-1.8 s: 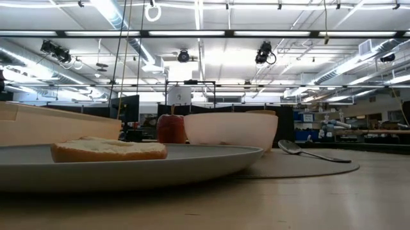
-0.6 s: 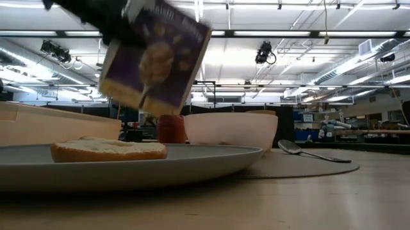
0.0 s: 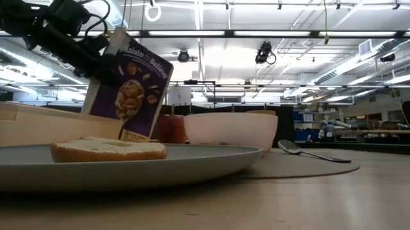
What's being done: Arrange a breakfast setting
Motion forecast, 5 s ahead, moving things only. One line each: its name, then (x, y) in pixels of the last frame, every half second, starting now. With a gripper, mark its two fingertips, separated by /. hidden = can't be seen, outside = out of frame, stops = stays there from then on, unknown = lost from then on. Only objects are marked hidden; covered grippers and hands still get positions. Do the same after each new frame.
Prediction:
purple cereal box: (126, 88) (122, 90) (119, 91) stops
orange cup: (260, 131) (260, 131) (260, 131) (260, 131) (260, 131) (260, 131) (260, 131) (259, 130) (259, 129) (253, 122) (252, 110)
robot's left gripper: (121, 80)/(121, 80) (112, 85)/(115, 85) (102, 79)/(111, 78) (103, 51)/(113, 47) (106, 26)/(115, 20) outside outside outside outside outside outside
robot's right gripper: outside outside outside outside outside (258, 28)/(269, 36) (263, 79)/(265, 80) (262, 112)/(264, 111) (258, 123)/(258, 123) (255, 116)/(255, 116) (254, 100)/(254, 100)

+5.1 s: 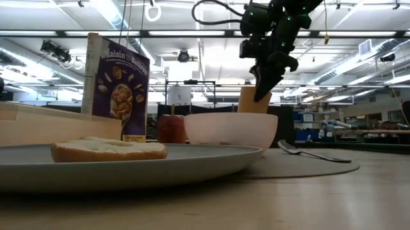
orange cup: (252, 108) (257, 121) (256, 127) stops
robot's left gripper: outside outside outside outside outside outside outside (164, 14)/(165, 0) (132, 11)/outside (130, 3)/outside (128, 41)/(127, 30)
robot's right gripper: (255, 100)/(255, 100) (261, 114)/(260, 114) (261, 118)/(259, 118) (256, 115)/(252, 115) (234, 87)/(232, 88) (233, 40)/(233, 40) outside outside/(285, 1) (310, 1)/(307, 5) (326, 3)/(324, 6) (329, 8)/(326, 11)

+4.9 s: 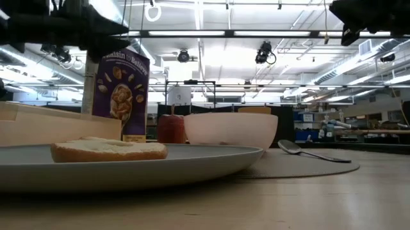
robot's left gripper: (131, 39)/(130, 27) (116, 43)/(115, 33) (117, 60)/(116, 49) (115, 59)/(107, 51) (115, 68)/(109, 61) (116, 65)/(110, 57) stops
robot's right gripper: (330, 6)/(328, 9) (321, 31)/(319, 34) (316, 60)/(315, 63) (319, 58)/(317, 61) (318, 61)/(316, 63) (315, 71)/(314, 73) (313, 79)/(312, 81) stops

